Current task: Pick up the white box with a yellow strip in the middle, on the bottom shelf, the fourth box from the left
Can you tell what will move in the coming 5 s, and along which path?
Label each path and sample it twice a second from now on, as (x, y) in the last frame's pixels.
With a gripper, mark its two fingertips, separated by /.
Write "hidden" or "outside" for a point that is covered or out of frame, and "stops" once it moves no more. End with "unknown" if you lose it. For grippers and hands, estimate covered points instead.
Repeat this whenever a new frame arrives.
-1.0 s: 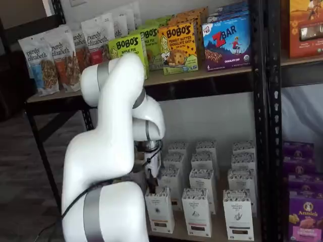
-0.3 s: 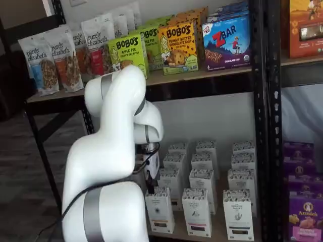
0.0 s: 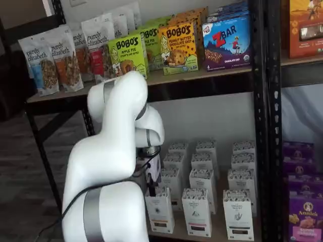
gripper: (153, 190)/(158, 178) (155, 194)/(159, 181) (156, 197)/(161, 184) (157, 199)/(161, 185) (158, 200)/(162, 186) (159, 199)/(162, 188) (158, 199)/(162, 189) (158, 198)/(161, 191) (157, 199)/(160, 191) (156, 200)/(159, 192) (153, 199)/(156, 191)

